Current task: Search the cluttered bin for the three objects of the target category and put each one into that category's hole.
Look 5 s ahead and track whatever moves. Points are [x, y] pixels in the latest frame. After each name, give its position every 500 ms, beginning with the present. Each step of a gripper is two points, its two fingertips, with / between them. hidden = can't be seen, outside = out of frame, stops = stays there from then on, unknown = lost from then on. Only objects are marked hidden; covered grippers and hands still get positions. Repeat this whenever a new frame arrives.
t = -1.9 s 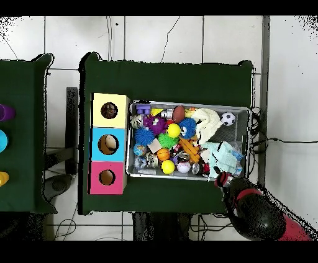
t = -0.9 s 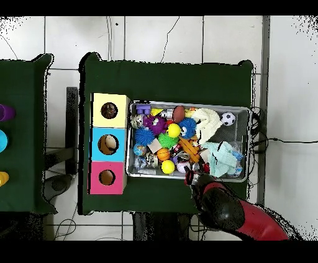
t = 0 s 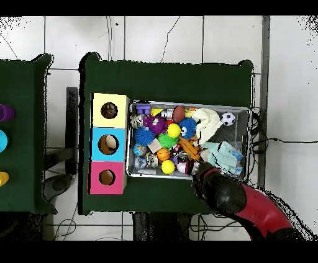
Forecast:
gripper: [192, 158]/[201, 161] [195, 152]/[204, 154] [194, 144]/[204, 146] [198, 139]/[208, 141] [200, 133]/[210, 136] [203, 124]/[213, 126] [208, 114]/[217, 117] [206, 114]/[215, 117] [209, 115]/[217, 118] [213, 117]/[220, 120] [218, 117]/[218, 117]

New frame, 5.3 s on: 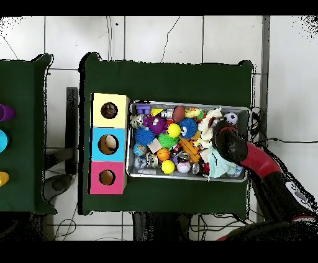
cream cloth: [211, 127] [210, 129] [208, 133] [207, 137] [207, 138] [207, 138] [207, 138] [209, 135] [209, 135] [208, 137] [209, 145]
gripper: [216, 117]/[216, 117] [215, 118]/[215, 118] [213, 123]/[213, 123] [212, 133]/[214, 134] [209, 143]/[217, 145] [204, 153]/[213, 155] [202, 150]/[211, 153] [209, 148]/[209, 148] [209, 148]/[209, 148] [207, 149]/[207, 149] [209, 164]/[209, 164]

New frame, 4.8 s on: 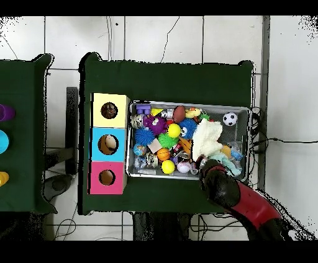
cream cloth: [207, 140] [212, 152] [212, 159] [211, 164] [207, 168] [206, 168] [203, 168] [196, 167] stops
mint green cloth: [223, 164] [221, 168] [220, 171] [218, 173] [213, 175] [212, 175] [210, 176] [208, 178] [207, 178] stops
gripper: [206, 158]/[206, 158] [215, 169]/[215, 169] [215, 176]/[215, 176] [215, 178]/[215, 178] [211, 180]/[211, 180] [209, 180]/[209, 180] [201, 178]/[207, 181] [196, 174]/[205, 178] [191, 172]/[199, 176] [187, 163]/[196, 166] [189, 158]/[198, 161]

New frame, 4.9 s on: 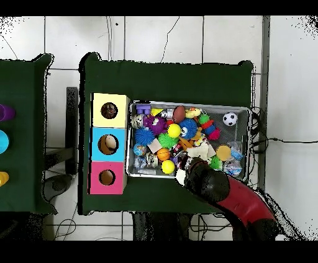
gripper: [188, 158]/[197, 162] [195, 155]/[204, 158] [200, 144]/[209, 148] [200, 129]/[209, 133] [201, 127]/[210, 130] [202, 129]/[211, 132] [206, 128]/[214, 131] [208, 127]/[216, 130] [201, 138]/[209, 142] stops

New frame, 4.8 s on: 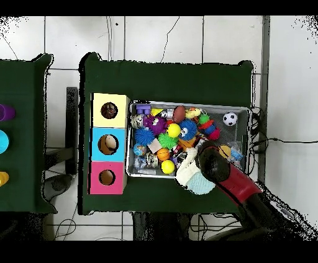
cream cloth: [190, 167] [190, 167] [189, 167] [189, 167] [188, 167] [187, 169] [187, 170] [188, 169] [185, 167] [181, 165] [177, 164]
multicolored patterned packet: [202, 145] [201, 146] [201, 146] [200, 146] [199, 146] [192, 147] [186, 150] [180, 155] [167, 157] [154, 160] [147, 162]
gripper: [200, 137]/[207, 141] [200, 136]/[207, 140] [202, 138]/[203, 138] [202, 138]/[203, 138] [200, 137]/[200, 137] [195, 141]/[195, 141] [190, 144]/[190, 144] [184, 149]/[184, 149] [176, 152]/[177, 152] [165, 153]/[165, 153] [159, 157]/[159, 157]

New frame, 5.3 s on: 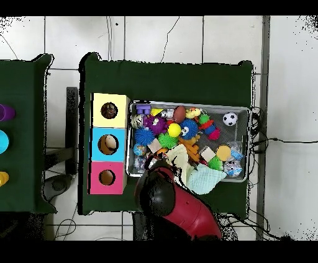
cream cloth: [179, 164] [178, 167] [175, 171] [171, 168] stops
multicolored patterned packet: [153, 163] [157, 165] [160, 166] [167, 163] [186, 157] [196, 151] stops
gripper: [165, 158]/[165, 158] [169, 165]/[169, 165] [170, 166]/[170, 166] [176, 162]/[176, 162] [189, 158]/[193, 161] [191, 154]/[200, 161] [188, 154]/[196, 160] [182, 159]/[191, 163] [182, 167]/[191, 172] [183, 175]/[191, 179] [184, 173]/[192, 177]

